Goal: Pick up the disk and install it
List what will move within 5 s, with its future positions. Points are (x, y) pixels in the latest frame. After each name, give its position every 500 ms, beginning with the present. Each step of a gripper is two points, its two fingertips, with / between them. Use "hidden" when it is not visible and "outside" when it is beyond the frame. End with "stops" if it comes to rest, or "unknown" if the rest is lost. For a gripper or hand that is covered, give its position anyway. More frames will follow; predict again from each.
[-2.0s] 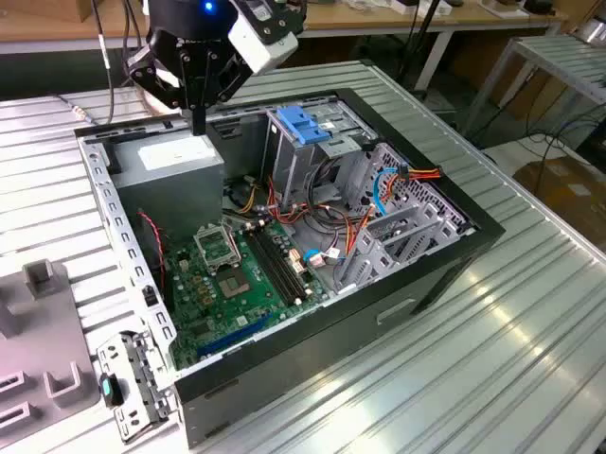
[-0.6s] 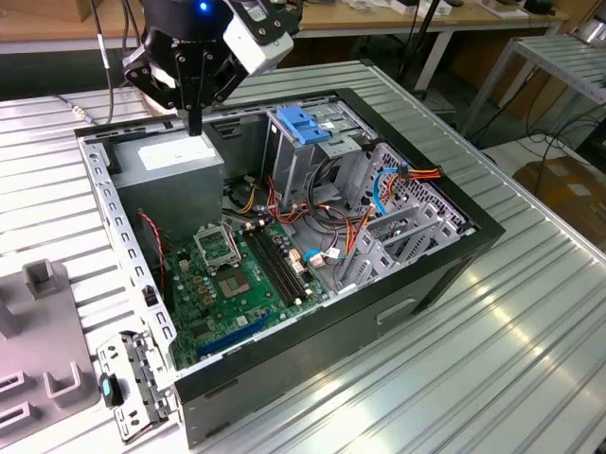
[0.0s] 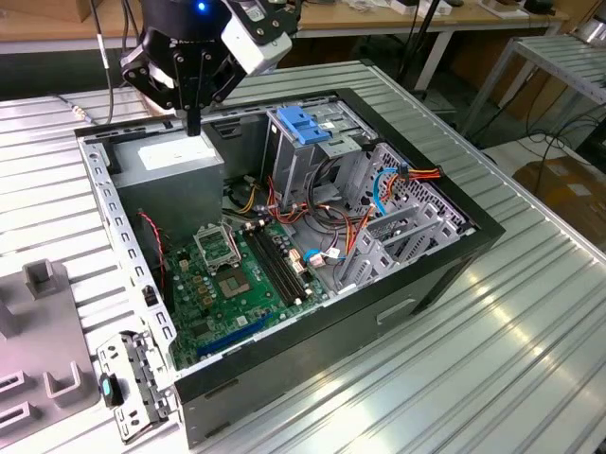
gripper: (196, 135)/(196, 135) (195, 135)/(195, 135) (194, 135)/(193, 135) (193, 135)/(192, 136) (192, 136)/(191, 136) (190, 136)/(190, 136) (189, 136)/(188, 136) (188, 137)/(187, 137) (186, 137)/(186, 137) stops

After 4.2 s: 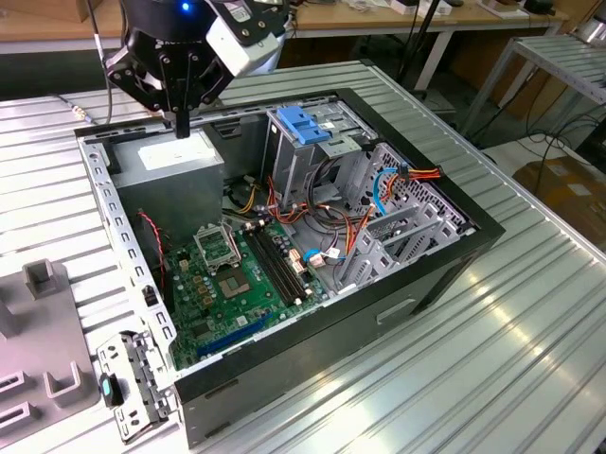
gripper: (186, 137)/(185, 137) (184, 137)/(184, 137) (181, 138)/(181, 138) (179, 138)/(179, 138) (177, 139)/(177, 139) (170, 140)/(169, 140) (165, 141)/(165, 141) (162, 142)/(161, 142) (158, 143)/(157, 143) (154, 144)/(153, 144) (149, 145)/(148, 145)

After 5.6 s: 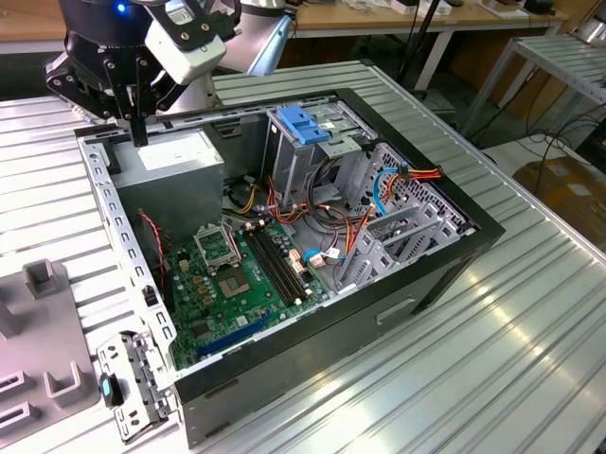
gripper: (144, 146)/(144, 146) (141, 146)/(141, 146) (137, 147)/(137, 147) (134, 148)/(133, 148) (130, 148)/(130, 149) (125, 150)/(125, 150) (121, 150)/(121, 150) (116, 151)/(115, 152) (112, 152)/(112, 152) (106, 153)/(106, 154) (102, 154)/(101, 155)

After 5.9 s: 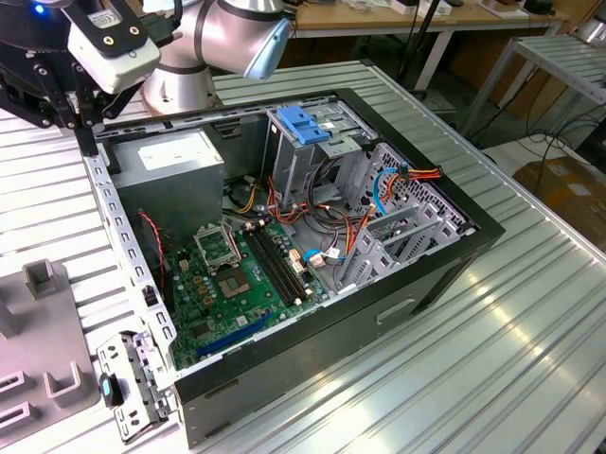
gripper: (95, 156)/(95, 156) (91, 157)/(90, 157) (85, 158)/(84, 158) (78, 159)/(77, 160) (71, 161)/(70, 161) (71, 161)/(70, 161) (70, 161)/(69, 161) (64, 162)/(63, 163) (61, 163)/(61, 163) (50, 165)/(49, 165) (39, 168)/(38, 168)

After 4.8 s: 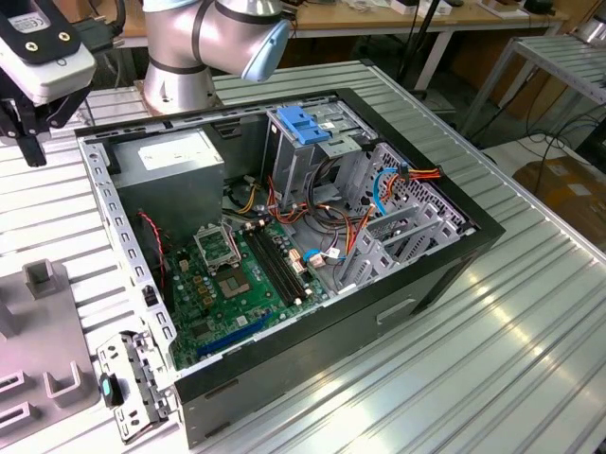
gripper: (43, 167)/(42, 167) (33, 169)/(32, 169) (21, 171)/(20, 171) (11, 173)/(10, 174) outside outside outside outside outside outside outside

